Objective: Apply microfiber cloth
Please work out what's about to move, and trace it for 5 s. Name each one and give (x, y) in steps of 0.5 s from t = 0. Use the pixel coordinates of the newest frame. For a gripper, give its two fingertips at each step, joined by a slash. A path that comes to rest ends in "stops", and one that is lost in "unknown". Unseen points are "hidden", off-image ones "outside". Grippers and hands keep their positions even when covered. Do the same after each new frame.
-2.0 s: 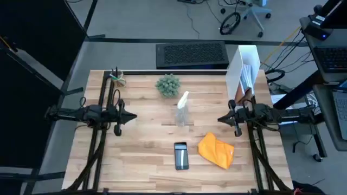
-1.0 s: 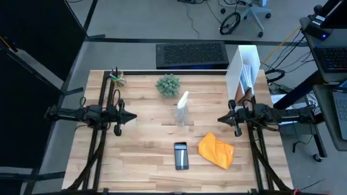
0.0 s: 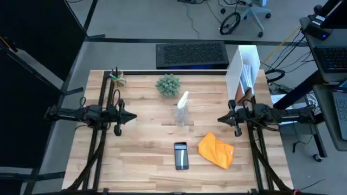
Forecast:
left gripper: (137, 116)/(137, 115) (137, 116)/(137, 115) (137, 116)/(137, 115) (137, 117)/(137, 116) (145, 119)/(145, 117) (156, 133)/(156, 132) (166, 148)/(167, 146) (171, 156)/(173, 155) (172, 154)/(173, 152) (175, 154)/(176, 153) (177, 155)/(178, 153)
right gripper: (218, 119)/(218, 121) (218, 119)/(218, 121) (218, 119)/(218, 121) (223, 106)/(223, 107) (197, 123)/(198, 125) (192, 138)/(192, 140) (187, 151)/(188, 154) (185, 157)/(187, 161) (185, 157)/(186, 161) (184, 156)/(185, 162) (182, 154)/(184, 162)

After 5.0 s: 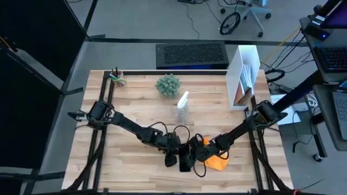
black smartphone: (184, 158) (190, 141) (196, 123) (201, 106) (195, 108) (195, 106) (198, 94) (198, 96) (197, 97) (197, 99) (196, 100)
left gripper: (177, 155)/(178, 153) (173, 140)/(174, 139) (168, 126)/(169, 124) (164, 112)/(164, 110) (171, 119)/(171, 118) (170, 120)/(170, 118) (172, 111)/(172, 102) (175, 109)/(177, 96) (179, 113)/(181, 99) (179, 116)/(180, 102) (180, 116)/(181, 102)
right gripper: (182, 154)/(184, 162) (188, 138)/(190, 144) (194, 121)/(195, 126) (200, 105)/(201, 108) (191, 106)/(192, 110) (191, 104)/(192, 108) (196, 93)/(197, 96) (196, 95)/(197, 99) (195, 96)/(196, 100) (195, 98)/(196, 102) (193, 99)/(195, 103)

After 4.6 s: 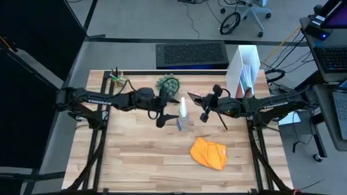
black smartphone: (197, 100) (196, 100) (194, 101) (193, 97) (192, 91) (195, 97) (203, 109) (195, 135) (180, 156) (174, 159) (173, 160)
left gripper: (179, 116)/(180, 102) (181, 116)/(182, 101) (182, 115)/(183, 100) (183, 117)/(184, 102) (183, 118)/(184, 105) (180, 114)/(180, 102) (172, 110)/(171, 95) (165, 117)/(163, 101) (161, 136)/(160, 121) (160, 150)/(160, 136) (161, 158)/(161, 144)
right gripper: (195, 99)/(196, 102) (193, 99)/(194, 103) (191, 100)/(192, 104) (189, 96)/(190, 100) (187, 90)/(188, 94) (191, 95)/(191, 99) (201, 106)/(201, 110) (193, 133)/(194, 137) (178, 152)/(178, 157) (172, 155)/(173, 160) (174, 152)/(176, 160)

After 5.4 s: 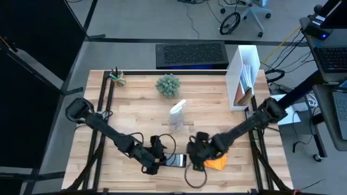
orange microfiber cloth: (209, 153) (209, 153) (207, 155) (191, 158) (172, 159) (174, 161) (174, 159) (174, 158) (177, 159) (179, 160) (183, 160)
right gripper: (188, 149)/(190, 161) (198, 148)/(201, 162) (199, 153)/(200, 161) (185, 157)/(186, 161) (168, 158)/(169, 161) (170, 158)/(171, 162) (170, 156)/(170, 159) (170, 155)/(171, 159) (172, 157)/(173, 160) (175, 158)/(175, 162) (177, 158)/(177, 162)

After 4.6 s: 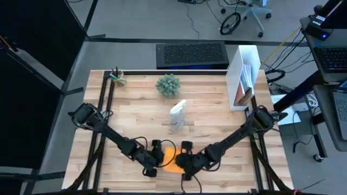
orange microfiber cloth: (179, 160) (184, 160) (188, 160) (209, 157) (223, 156) stops
left gripper: (164, 165)/(165, 153) (164, 165)/(165, 153) (164, 165)/(165, 153) (164, 165)/(165, 153) (164, 165)/(165, 153) (164, 163)/(165, 152) (164, 159)/(164, 152) (165, 161)/(166, 156) (166, 161)/(167, 156) stops
right gripper: (175, 159)/(176, 162) (177, 158)/(178, 162) (179, 158)/(180, 161) (197, 154)/(198, 157) (207, 150)/(208, 158) (200, 154)/(201, 165) (187, 155)/(189, 163) (177, 151)/(179, 163) (176, 154)/(177, 166) (181, 162)/(179, 172) (181, 161)/(179, 170)

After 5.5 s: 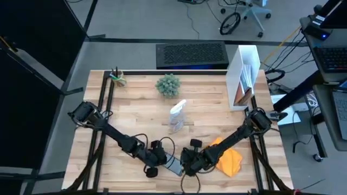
orange microfiber cloth: (224, 157) (224, 157) (223, 157) (216, 159) (194, 166) (190, 165) (186, 165) (181, 164) (184, 163) (191, 165) (181, 165)
right gripper: (182, 158)/(183, 169) (196, 145)/(198, 161) (211, 152)/(212, 164) (207, 157)/(208, 161) (192, 163)/(192, 166) (188, 162)/(188, 165) (183, 161)/(183, 164) (179, 160)/(179, 163) (182, 160)/(183, 163) (189, 162)/(190, 165) (178, 162)/(178, 165)

